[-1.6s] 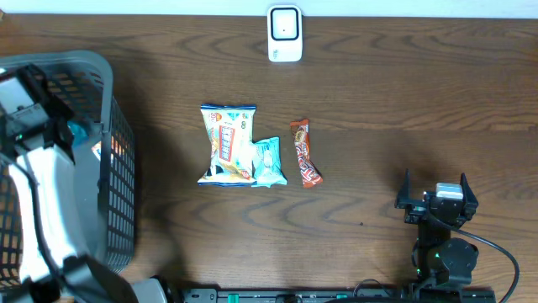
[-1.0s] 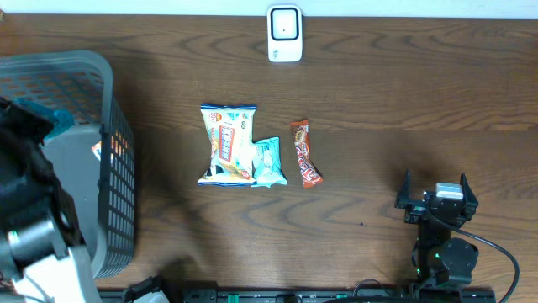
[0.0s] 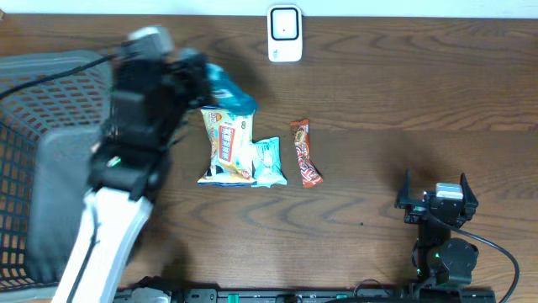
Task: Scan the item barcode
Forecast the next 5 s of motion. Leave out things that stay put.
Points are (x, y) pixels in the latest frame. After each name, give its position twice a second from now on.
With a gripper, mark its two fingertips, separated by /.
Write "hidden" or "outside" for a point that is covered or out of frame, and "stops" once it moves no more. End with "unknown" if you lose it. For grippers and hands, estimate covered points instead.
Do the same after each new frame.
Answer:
blue mouthwash bottle: (222, 85) (246, 104) (270, 123) (285, 135) stops
left gripper: (207, 66)/(207, 91) (233, 89)/(240, 107) (259, 112)/(274, 123) (272, 126)/(296, 134) (261, 123)/(306, 137) (245, 115)/(302, 129) (217, 115)/(281, 118) (140, 109)/(202, 93) (51, 119)/(98, 135) (67, 132)/(79, 171) (85, 132)/(87, 173)

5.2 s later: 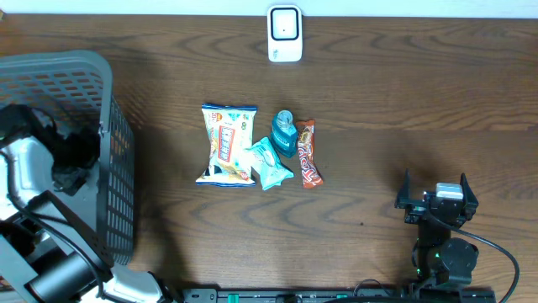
small orange packet: hidden hidden hidden (82, 185) (81, 184) (81, 184) (81, 185) (81, 186) (81, 187) hidden (116, 97)
left gripper: (89, 131)/(91, 172) (99, 131)/(101, 170) (97, 135)/(96, 172) (79, 163)/(82, 190) (76, 165)/(69, 193) (81, 167)/(71, 192) (83, 169)/(71, 192) (83, 171)/(72, 194) (84, 173)/(74, 195) (61, 145)/(50, 170) (101, 93)/(139, 103)

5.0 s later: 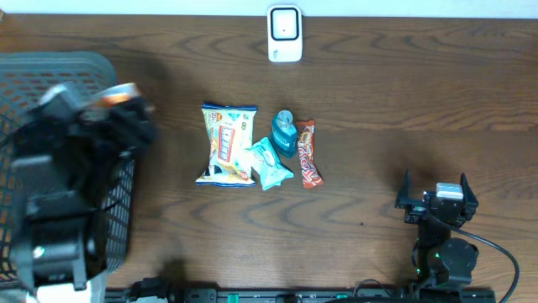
small orange packet: (116, 97) hidden hidden hidden hidden hidden (339, 159) stops
left gripper: (101, 93)/(139, 103) (176, 113)/(210, 124) (251, 133)/(280, 145) (326, 153)/(351, 167) (317, 152)/(350, 167) (251, 124)/(303, 125) (170, 90)/(237, 80) (106, 62)/(181, 52) (54, 55)/(142, 43) (27, 101)/(116, 98) (0, 174)/(75, 173)

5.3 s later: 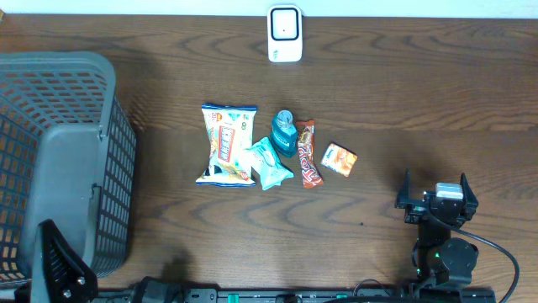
left gripper: (0, 221)/(47, 220) (0, 221)/(39, 217) outside outside outside (0, 254)/(41, 249) (0, 239)/(59, 233) (0, 222)/(72, 220) (64, 192)/(133, 195) (109, 181)/(167, 184) (138, 169)/(186, 173)
right gripper: (407, 169)/(463, 173) (407, 169)/(463, 173) (407, 169)/(463, 173) (404, 169)/(460, 172) (400, 169)/(454, 171) (393, 170)/(442, 171) (372, 178)/(406, 172) (359, 188)/(388, 176) (353, 182)/(384, 168) (308, 168)/(335, 154) (281, 134)/(307, 129)

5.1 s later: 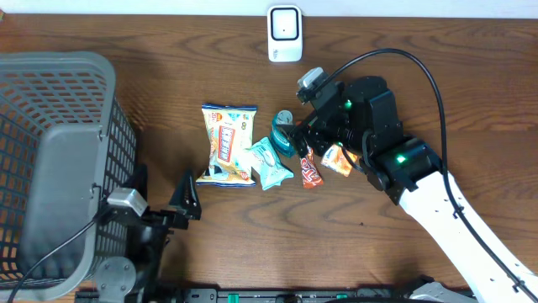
blue mouthwash bottle: (284, 135) (284, 135) (284, 135) (286, 134) (297, 133) (303, 133) (311, 136) hidden hidden (396, 142) (400, 145)
left gripper: (143, 166)/(189, 171) (159, 170)/(197, 168) (164, 175)/(203, 173) (173, 173)/(213, 181) (174, 177)/(214, 184) stops
right gripper: (277, 126)/(303, 123) (271, 125)/(294, 121) (272, 129)/(294, 122) (278, 131)/(297, 123) (291, 128)/(312, 124) (299, 125)/(319, 129) (309, 128)/(329, 135) (326, 132)/(344, 142) (359, 133)/(375, 147) (389, 135)/(404, 150) (393, 135)/(409, 151)

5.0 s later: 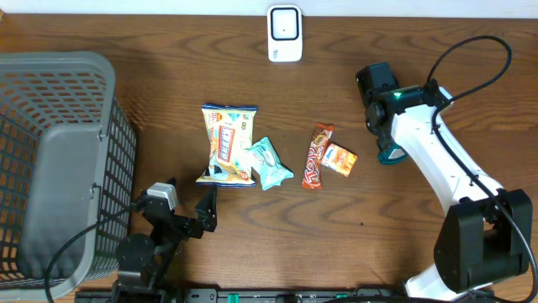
right gripper: (393, 135)/(409, 151) (385, 133)/(414, 151) (374, 116)/(401, 126) (362, 99)/(388, 101) (362, 87)/(386, 83) (406, 92)/(423, 94) (415, 117)/(430, 110) (419, 146)/(432, 123) (416, 150)/(424, 123) (406, 155)/(412, 127) (397, 158)/(402, 131)

